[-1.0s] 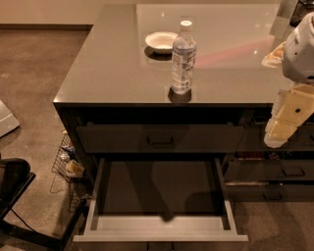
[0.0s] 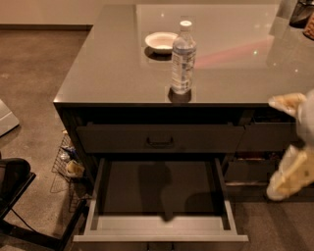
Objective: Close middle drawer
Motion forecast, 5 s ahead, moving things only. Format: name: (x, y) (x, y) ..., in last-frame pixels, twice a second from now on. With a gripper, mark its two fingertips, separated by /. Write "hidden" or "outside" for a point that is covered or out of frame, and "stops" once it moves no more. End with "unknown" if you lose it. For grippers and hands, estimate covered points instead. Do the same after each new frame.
gray drawer with metal handle: (160, 204) (160, 204) (160, 204) (160, 204) (160, 204) (160, 204) (160, 204) (160, 201) (160, 194) (160, 189) (160, 181)
robot gripper: (270, 102)/(273, 197) (261, 146)/(262, 207) (251, 191)/(251, 218) (241, 224)/(240, 229) (229, 236)/(229, 241) (219, 247)/(218, 249) (212, 249)/(211, 249) (206, 248)/(205, 249) (200, 246)/(199, 249) (188, 227)/(187, 231) (181, 210)/(180, 214)

